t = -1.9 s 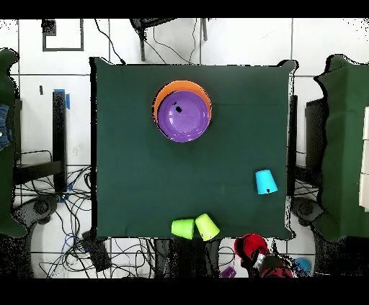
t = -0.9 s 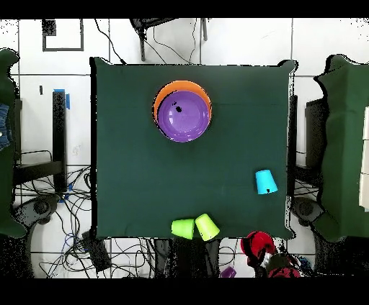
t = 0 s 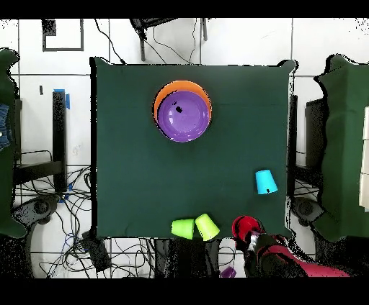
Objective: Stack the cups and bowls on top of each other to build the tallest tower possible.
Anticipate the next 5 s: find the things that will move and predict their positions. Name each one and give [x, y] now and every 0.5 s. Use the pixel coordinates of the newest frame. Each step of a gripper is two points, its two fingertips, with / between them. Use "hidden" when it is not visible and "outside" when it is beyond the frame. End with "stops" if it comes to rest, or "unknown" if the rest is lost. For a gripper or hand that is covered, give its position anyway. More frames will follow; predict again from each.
red cup: [246, 229] [239, 203] [228, 172] [215, 148] [205, 129] [199, 122] [193, 123] [183, 121] [175, 121] [177, 121] [179, 121]
gripper: [256, 225]/[256, 225] [249, 195]/[249, 195] [238, 164]/[238, 164] [225, 142]/[225, 142] [215, 124]/[215, 124] [208, 120]/[208, 120] [204, 121]/[204, 121] [190, 119]/[190, 119] [184, 120]/[184, 120] [188, 122]/[188, 122] [189, 122]/[189, 122]

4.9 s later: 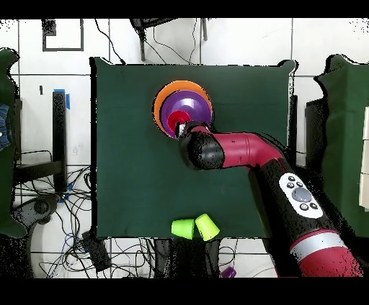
red cup: [179, 121] [180, 121] [182, 121] [191, 121] [203, 118] [205, 118] [200, 123] [180, 120] [179, 123] stops
gripper: [189, 122]/[189, 122] [190, 122]/[190, 122] [191, 122]/[191, 122] [201, 120]/[201, 120] [217, 117]/[217, 117] [219, 118]/[219, 118] [212, 119]/[225, 122] [214, 116]/[226, 120] [211, 115]/[223, 119] [204, 112]/[216, 116] [209, 116]/[221, 120]

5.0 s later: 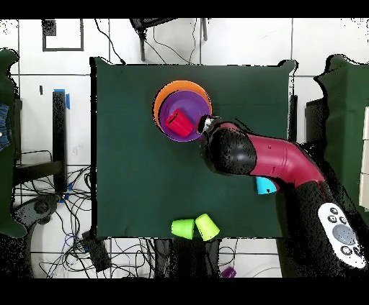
gripper: [209, 116]/[221, 120] [229, 128]/[241, 132] [241, 135]/[253, 139] [252, 131]/[263, 136] [256, 134]/[267, 139] [257, 141]/[267, 146] [258, 144]/[267, 148] [267, 147]/[278, 151] [270, 161]/[282, 165] [265, 188]/[276, 193] [259, 202]/[271, 205]

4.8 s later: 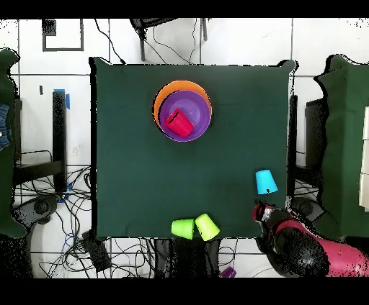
blue cup: [266, 182] [266, 182] [266, 182] [266, 182] [266, 182] [266, 182] [266, 182] [266, 182] [264, 180] [256, 172] [249, 160]
gripper: [261, 199]/[273, 203] [253, 204]/[264, 205] [243, 204]/[253, 205] [243, 206]/[253, 206] [246, 206]/[255, 207] [256, 213]/[265, 215] [268, 217]/[276, 220] [265, 208]/[274, 209] [250, 194]/[260, 193] [234, 179]/[243, 175] [220, 166]/[229, 161]

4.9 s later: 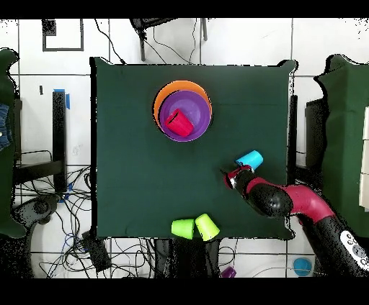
blue cup: [250, 161] [247, 156] [246, 160] [250, 165] [257, 171] [265, 177] [268, 179] [267, 179] [265, 177] [262, 175] [260, 174]
gripper: [223, 169]/[232, 164] [219, 155]/[229, 150] [236, 142]/[246, 137] [248, 136]/[259, 132] [256, 159]/[267, 157] [255, 178]/[266, 178] [260, 202]/[271, 204] [255, 216]/[266, 219] [241, 216]/[251, 218] [234, 211]/[243, 213] [237, 209]/[246, 212]

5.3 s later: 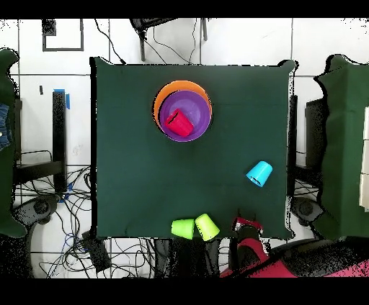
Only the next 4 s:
gripper: [242, 209]/[252, 212] [248, 207]/[258, 210] [254, 203]/[265, 206] [263, 195]/[273, 198] [268, 189]/[279, 190] [265, 184]/[276, 183] [270, 183]/[281, 183] [275, 190]/[286, 192] [280, 201]/[291, 204]

